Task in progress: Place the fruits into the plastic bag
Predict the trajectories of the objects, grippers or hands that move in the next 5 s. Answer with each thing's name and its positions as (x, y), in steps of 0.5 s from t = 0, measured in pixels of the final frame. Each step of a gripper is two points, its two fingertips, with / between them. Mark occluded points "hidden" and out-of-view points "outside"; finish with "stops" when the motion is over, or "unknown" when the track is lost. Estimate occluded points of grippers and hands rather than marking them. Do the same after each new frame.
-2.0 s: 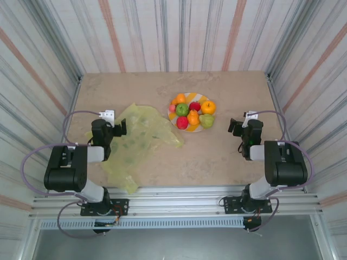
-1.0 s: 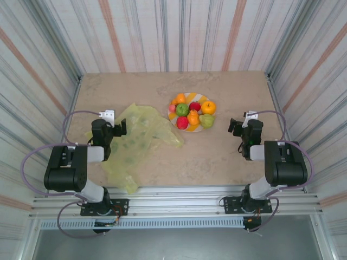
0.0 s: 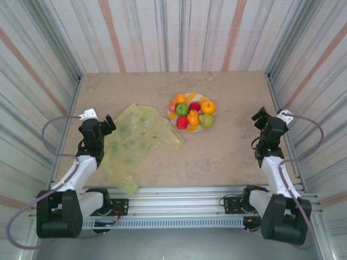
yellow plastic bag: (133, 141) (133, 141) (133, 141) (130, 140) (129, 139) (132, 137) (137, 131) (140, 125) stops
robot's left gripper: (90, 123)/(108, 116) (115, 133)/(127, 123) (132, 145)/(151, 143) (128, 153)/(148, 154) (132, 147)/(144, 148) (135, 141)/(135, 141) (132, 123)/(132, 123) (138, 114)/(138, 114) (137, 117)/(137, 117) (134, 115)/(134, 115) (134, 115)/(134, 115)
robot's right gripper: (262, 108)/(278, 120) (220, 109)/(235, 116) (180, 146)/(198, 142) (172, 143)/(178, 140) (170, 137)/(173, 136) (166, 125)/(167, 125) (166, 112)/(180, 110) (195, 117)/(212, 115) (180, 128)/(194, 126) (175, 124)/(188, 122) (174, 123)/(188, 121)

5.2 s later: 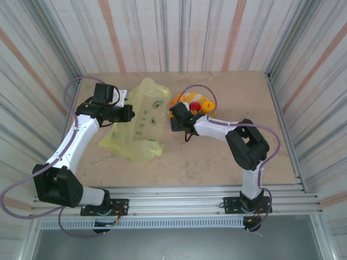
yellow plastic bag: (139, 123) (139, 123) (139, 123) (141, 123) (145, 123) (147, 123) stops
red apple: hidden hidden (182, 122) (172, 124) (159, 126) (147, 128) (143, 132) (139, 135) (137, 136) stops
robot's left gripper: (134, 115)/(134, 115) (134, 115)/(135, 115) (134, 115)/(134, 115) (139, 115)/(139, 115) (143, 114)/(143, 114) (143, 114)/(144, 114) (141, 113)/(141, 113) (137, 114)/(137, 114) (133, 113)/(133, 113) stops
robot's right gripper: (174, 123)/(188, 121) (176, 123)/(187, 121) (179, 124)/(189, 123) (159, 126)/(167, 122) (149, 130)/(156, 125) (144, 130)/(152, 125) (145, 129)/(155, 123) (161, 130)/(172, 124) (182, 122)/(195, 118) (201, 126)/(219, 122) (200, 124)/(215, 120)

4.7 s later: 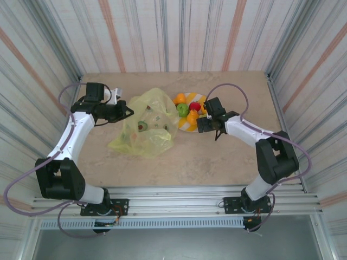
light green pear: hidden hidden hidden hidden (178, 125) (165, 127) (153, 128) (148, 127) (146, 127) stops
robot's left gripper: (133, 113)/(133, 113) (133, 113)/(133, 113) (132, 113)/(132, 113) (133, 112)/(133, 112) (135, 112)/(135, 112) (140, 114)/(140, 114) (143, 115)/(143, 115) (143, 116)/(143, 116) (142, 115)/(142, 115) (138, 115)/(138, 114) (138, 115)/(138, 115)
robot's right gripper: (200, 125)/(218, 121) (199, 123)/(214, 120) (201, 124)/(213, 120) (203, 122)/(215, 120) (174, 132)/(183, 127) (158, 128)/(167, 125) (150, 132)/(159, 128) (142, 124)/(151, 123) (139, 128)/(153, 126) (151, 132)/(164, 128) (156, 123)/(170, 122)

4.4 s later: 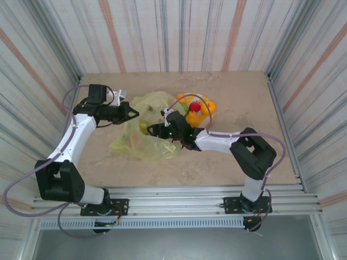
red apple: (137, 140) (139, 141) (142, 143) (144, 145) (142, 144) (141, 144) (140, 144) (141, 144) stops
orange pear: (192, 119) (192, 119) (192, 119) (192, 119) (192, 119) hidden hidden hidden (189, 125) (167, 131) (150, 131)
robot's left gripper: (139, 114)/(139, 114) (138, 115)/(138, 115) (137, 116)/(137, 116) (135, 114)/(135, 114) (125, 111)/(125, 111) (126, 111)/(126, 111) (126, 111)/(126, 111) (127, 111)/(127, 111) (135, 113)/(135, 113) (139, 114)/(139, 114) (140, 112)/(140, 112)
robot's right gripper: (148, 129)/(162, 127) (157, 127)/(170, 124) (162, 121)/(176, 120) (180, 118)/(195, 117) (192, 118)/(209, 117) (186, 120)/(202, 119) (185, 121)/(199, 120) (189, 121)/(200, 120) (183, 133)/(194, 130) (159, 138)/(167, 133) (144, 136)/(153, 132)

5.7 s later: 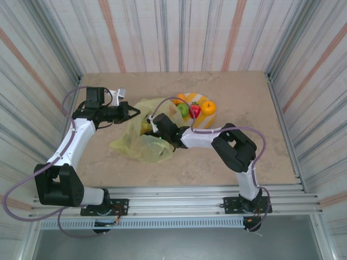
large orange: (208, 108) (208, 108) (208, 108) (208, 108) (208, 108) (207, 108) (208, 108) (209, 109) (202, 111) (182, 115) (162, 120)
robot's left gripper: (140, 112)/(140, 112) (138, 112)/(138, 112) (136, 113)/(136, 113) (132, 112)/(132, 112) (132, 112)/(132, 112) (130, 111)/(130, 111) (130, 111)/(130, 111) (130, 111)/(130, 111) (131, 111)/(131, 111) (135, 112)/(135, 112) (137, 113)/(137, 113)
robot's right gripper: (141, 140)/(154, 134) (151, 138)/(165, 132) (164, 135)/(178, 131) (188, 113)/(205, 112) (203, 106)/(221, 108) (200, 103)/(217, 104) (203, 105)/(219, 107) (203, 108)/(216, 110) (201, 110)/(214, 111) (171, 138)/(183, 134) (151, 133)/(162, 129)

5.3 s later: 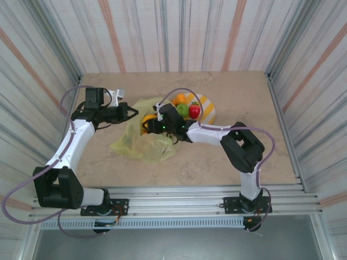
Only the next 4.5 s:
robot's right gripper: (144, 125)/(156, 122) (138, 125)/(151, 123) (143, 126)/(158, 124) (150, 130)/(166, 127) (162, 121)/(176, 117) (191, 106)/(208, 108) (190, 108)/(204, 109) (191, 109)/(203, 110) (194, 110)/(204, 111) (197, 113)/(207, 114)

